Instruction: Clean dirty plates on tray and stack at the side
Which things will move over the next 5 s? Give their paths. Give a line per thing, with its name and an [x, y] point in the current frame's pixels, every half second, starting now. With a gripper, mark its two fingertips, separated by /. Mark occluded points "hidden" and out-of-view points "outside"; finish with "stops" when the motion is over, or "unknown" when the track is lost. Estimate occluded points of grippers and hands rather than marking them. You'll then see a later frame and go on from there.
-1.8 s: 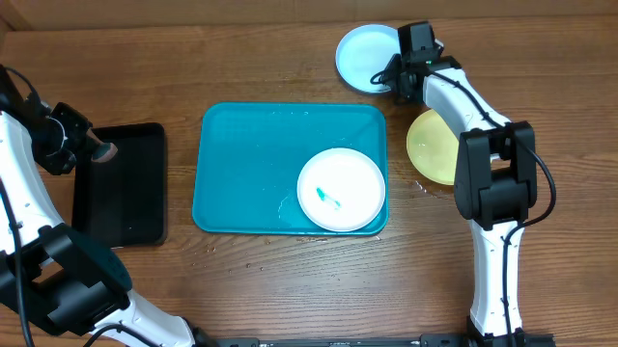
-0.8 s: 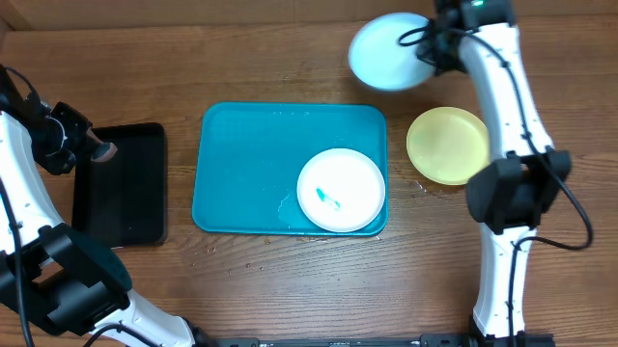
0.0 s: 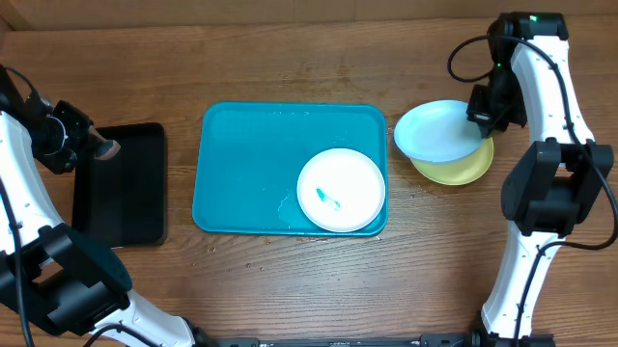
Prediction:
light blue plate: [439, 131] [461, 142] [454, 144] stops
white plate: [341, 190] [341, 190] [341, 190] [336, 189] [324, 187] [312, 184] [298, 184] [287, 186] [283, 188] stops
green and pink sponge: [101, 143] [101, 143] [101, 143] [101, 143] [101, 142] [101, 142] [105, 153] [117, 176] [125, 187] stops
robot's left gripper: [102, 144]/[102, 143] [101, 144]/[102, 143] [101, 143]/[102, 143] [102, 143]/[102, 143] [102, 142]/[102, 142] [102, 142]/[102, 141] [93, 146]/[93, 146] [117, 178]/[126, 164] [114, 193]/[131, 170] [124, 188]/[126, 184] [122, 185]/[122, 185]
robot's right gripper: [487, 137]/[487, 137] [506, 147]/[507, 147] [443, 138]/[466, 143] [366, 162]/[388, 153] [367, 172]/[377, 168] [338, 171]/[346, 168] [338, 172]/[344, 171] [316, 180]/[326, 178] [312, 180]/[329, 177] [311, 178]/[329, 176] [315, 177]/[323, 176]

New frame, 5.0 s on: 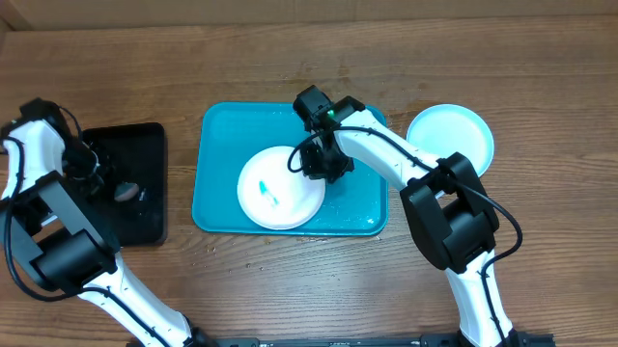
white plate: [281, 188] [270, 176] [270, 176] [275, 174] stops
green and pink sponge: [122, 187] [144, 149] [238, 145] [274, 175] [278, 175] [281, 174] [281, 175] [280, 173] [264, 174] [259, 169] [264, 164]
robot's left gripper: [122, 185]/[122, 185] [151, 151]/[151, 151] [239, 146]/[240, 146] [277, 177]/[279, 177] [279, 172]/[289, 169] [279, 176]/[300, 171] [281, 172]/[292, 170] [282, 162]/[292, 161] [276, 170]/[276, 170] [251, 160]/[251, 160] [290, 176]/[290, 176]
robot's right gripper: [315, 177]/[323, 176] [308, 169]/[315, 168] [307, 166]/[314, 166] [315, 164]/[322, 164] stops

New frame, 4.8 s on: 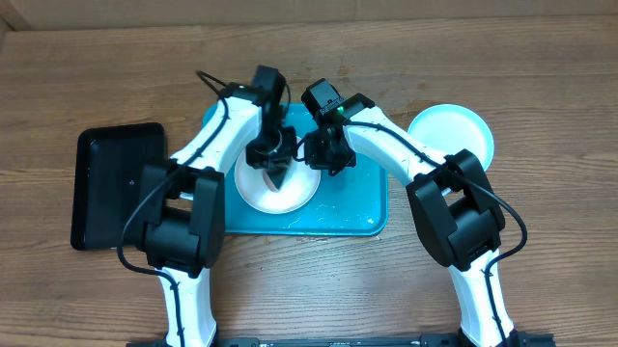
white plate: [277, 173] [276, 170] [275, 166] [280, 148] [286, 129] [288, 126] [289, 137] [379, 122] [461, 115] [460, 140] [450, 144]
green and pink sponge: [275, 169] [242, 154] [208, 140] [160, 161] [114, 185] [129, 182] stops
robot's left gripper: [286, 165]/[287, 165] [242, 176]/[243, 176] [204, 134]/[204, 134] [119, 164]/[119, 163] [106, 176]/[106, 175] [116, 183]/[123, 173] [90, 177]/[113, 139] stops
robot's right gripper: [317, 166]/[324, 166] [318, 166]/[325, 167] [317, 166]/[318, 166] [319, 129]/[319, 129] [321, 119]/[321, 118] [311, 113]/[311, 113] [299, 121]/[299, 121] [392, 102]/[392, 102] [527, 139]/[527, 139] [487, 146]/[506, 157] [466, 149]/[512, 173]

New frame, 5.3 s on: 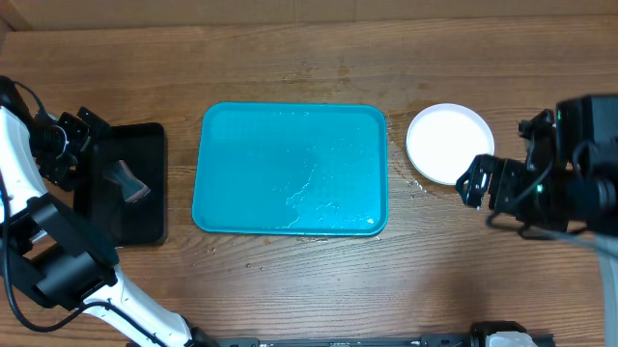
robot's left gripper: [93, 177]/[116, 135] [93, 177]/[116, 135] [93, 177]/[116, 135] [93, 177]/[116, 135] [93, 177]/[116, 135] [93, 177]/[116, 135] [93, 177]/[116, 135] [90, 184]/[118, 144] [158, 185]/[212, 180] [170, 197]/[222, 198] [161, 206]/[207, 195]
robot's right gripper: [459, 188]/[515, 203] [459, 203]/[515, 213] [442, 193]/[492, 189] [432, 213]/[479, 201] [444, 197]/[493, 191] [450, 195]/[500, 192] stops

